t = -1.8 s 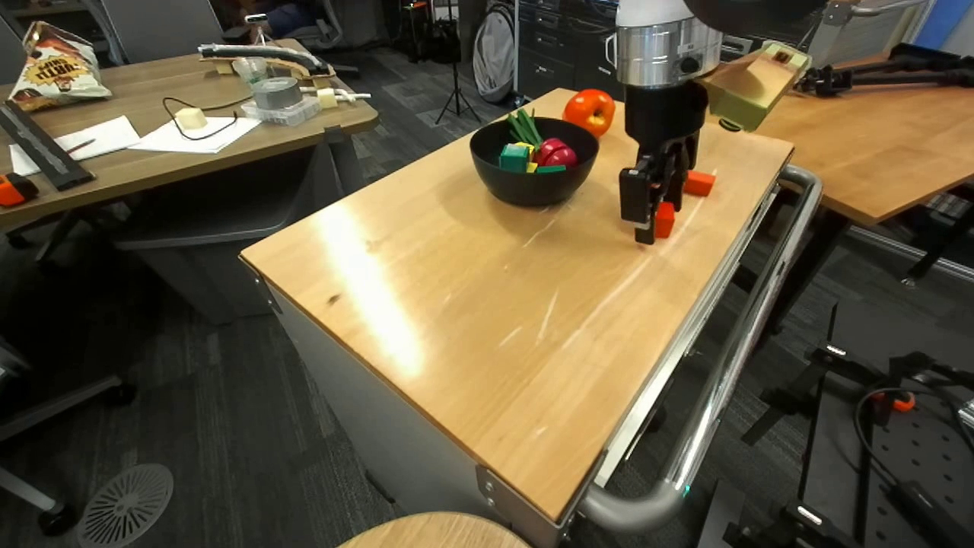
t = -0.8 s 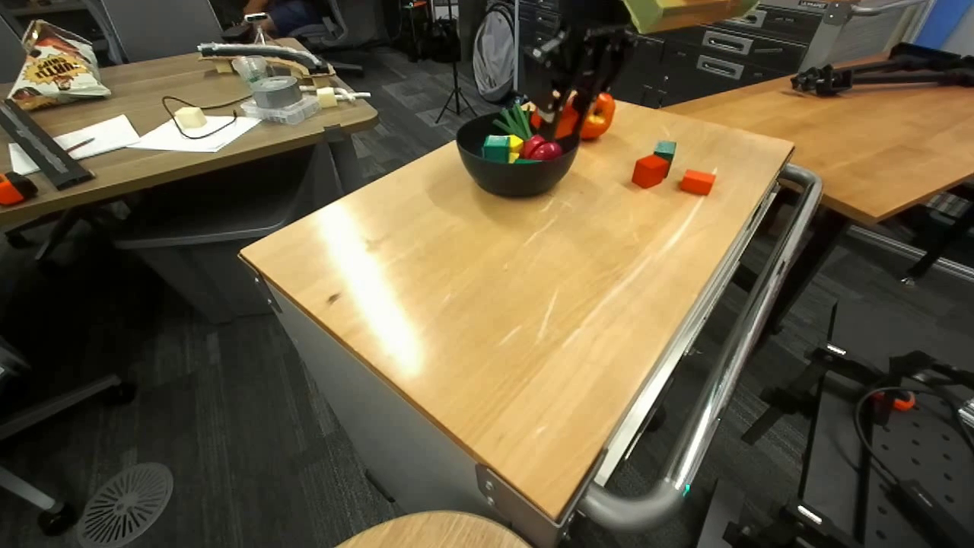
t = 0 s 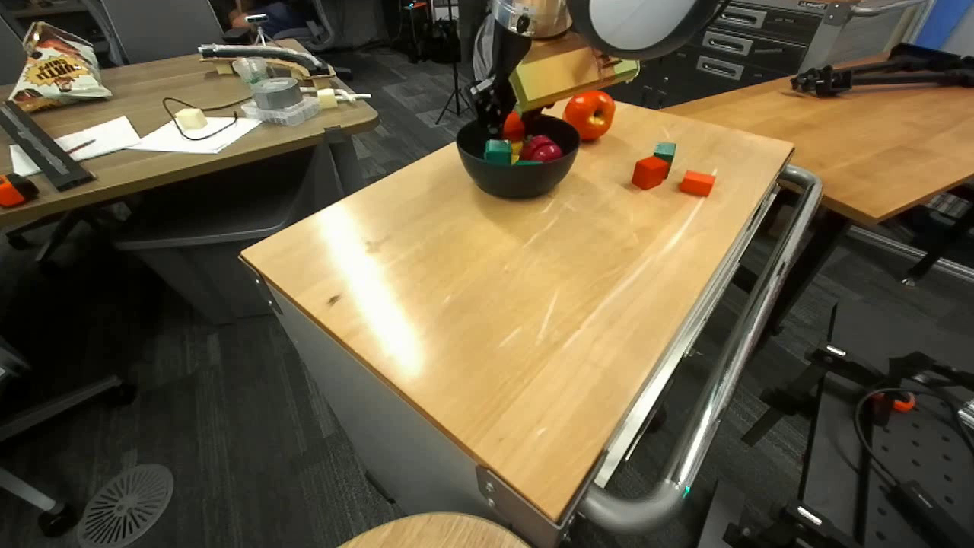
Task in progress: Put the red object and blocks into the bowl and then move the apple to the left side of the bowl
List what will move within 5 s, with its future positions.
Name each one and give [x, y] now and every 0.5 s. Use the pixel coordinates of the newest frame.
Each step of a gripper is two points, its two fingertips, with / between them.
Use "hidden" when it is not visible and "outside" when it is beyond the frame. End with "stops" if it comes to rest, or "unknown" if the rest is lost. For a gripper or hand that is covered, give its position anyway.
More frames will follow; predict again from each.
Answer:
red block: [650, 172] [650, 172] [650, 172] [650, 172] [650, 172] [650, 172] [646, 171] [638, 170] [629, 168] [625, 129] [611, 74]
small orange-red block: [697, 183] [697, 183] [697, 183] [697, 183] [697, 183] [695, 183] [688, 182] [673, 181] [657, 180] stops
gripper: [521, 132]/[496, 142] [554, 100]/[498, 116] [679, 79]/[631, 98] [689, 95]/[647, 114] [692, 122]/[639, 142] [698, 158]/[642, 175] [683, 176]/[626, 190] [665, 172]/[609, 184] [642, 176]/[613, 183] [636, 171]/[613, 176] [628, 65]/[602, 62]

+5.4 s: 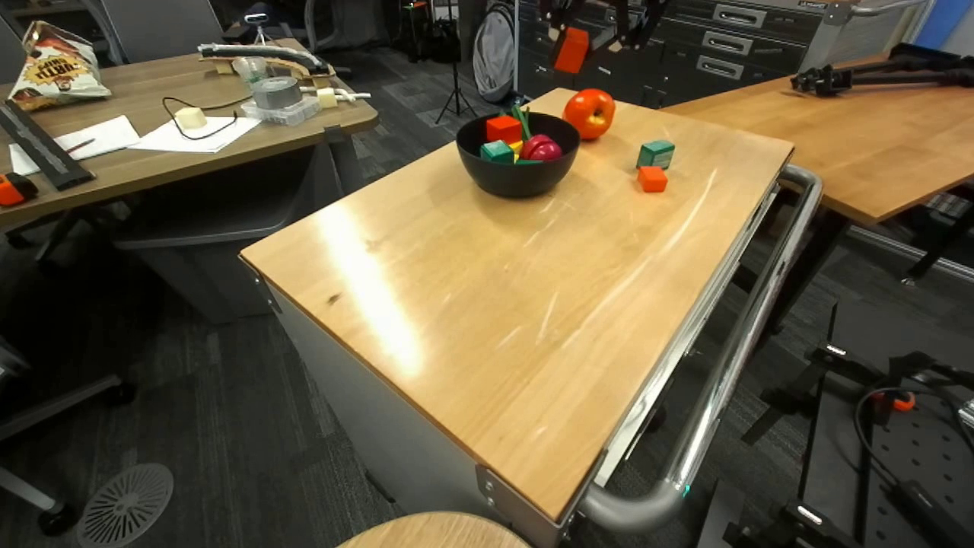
red block: [572, 50] [547, 120] [549, 126] [553, 128] stops
green block: [656, 155] [656, 155] [656, 155] [656, 155] [655, 155] [652, 154] [630, 106] [577, 62] [557, 124] [551, 153] [552, 153]
gripper: [579, 73]/[552, 65] [555, 139]/[531, 135] [594, 111]/[542, 101] [687, 93]/[622, 89] [692, 147]/[630, 143] [670, 163]/[634, 159] [642, 134]/[621, 130] [585, 64]/[561, 57] [558, 147]/[534, 145] [590, 102]/[531, 100] [679, 89]/[617, 97]

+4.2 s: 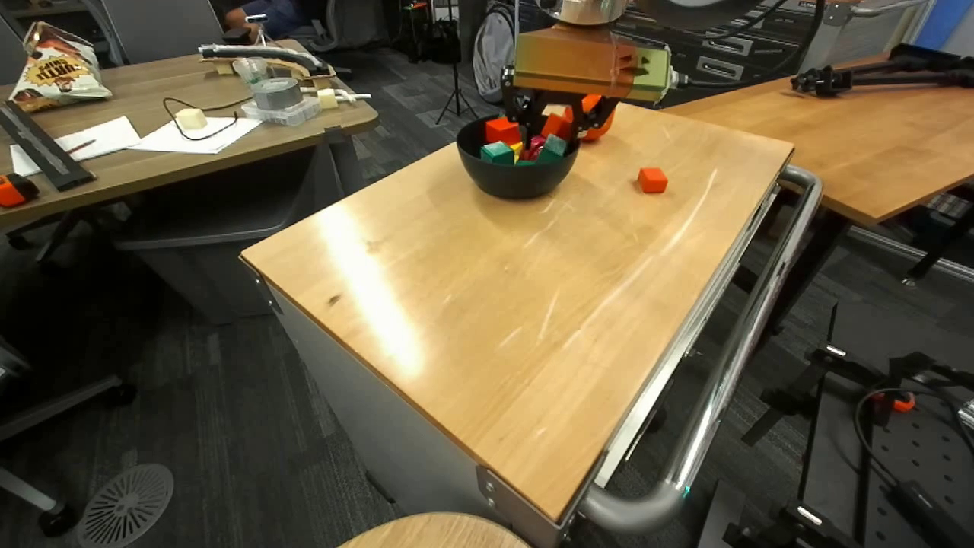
small orange-red block: [651, 180] [651, 180] [651, 180] [651, 180] [651, 180] [651, 180] [642, 168] [613, 132] hidden hidden hidden
gripper: [565, 150]/[528, 147] [632, 64]/[564, 66] [692, 114]/[635, 121] [688, 135]/[630, 143] [664, 165]/[619, 170] [671, 176]/[625, 181] [654, 183]/[633, 184] [607, 112]/[585, 108] [541, 100]/[517, 96] [539, 107]/[496, 103] [658, 29]/[595, 39]

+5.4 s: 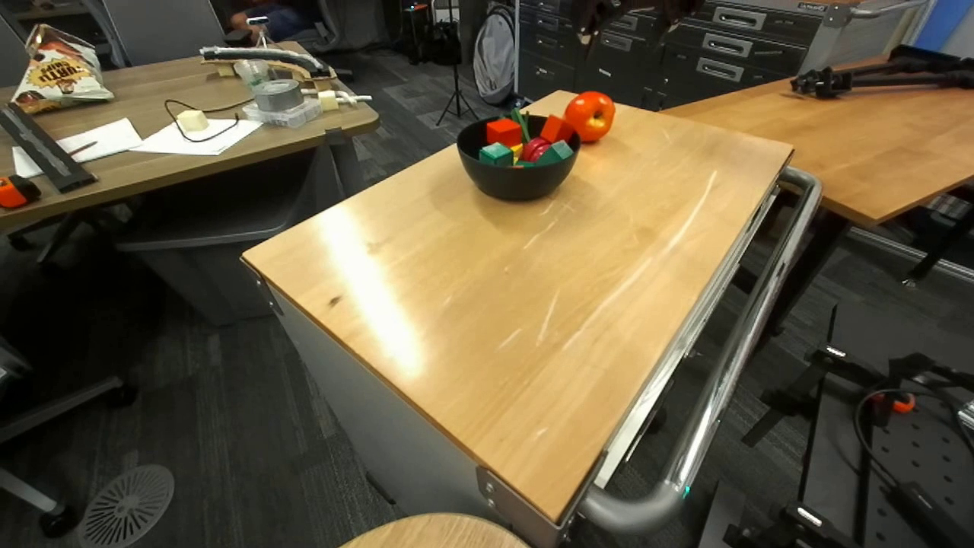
red apple: [589, 114] [589, 114] [589, 114] [589, 114] [590, 111] [592, 107] [583, 106] [505, 121] [428, 136] [392, 166] [426, 209]
gripper: [645, 46]/[583, 57] [650, 20]/[592, 39] [622, 43]/[571, 53] [613, 72]/[567, 83] [613, 90]/[568, 104] [621, 107]/[578, 121] [605, 92]/[566, 104] outside/[465, 10] [393, 54]/[334, 74] [414, 149]/[359, 182] [447, 198]/[400, 235]

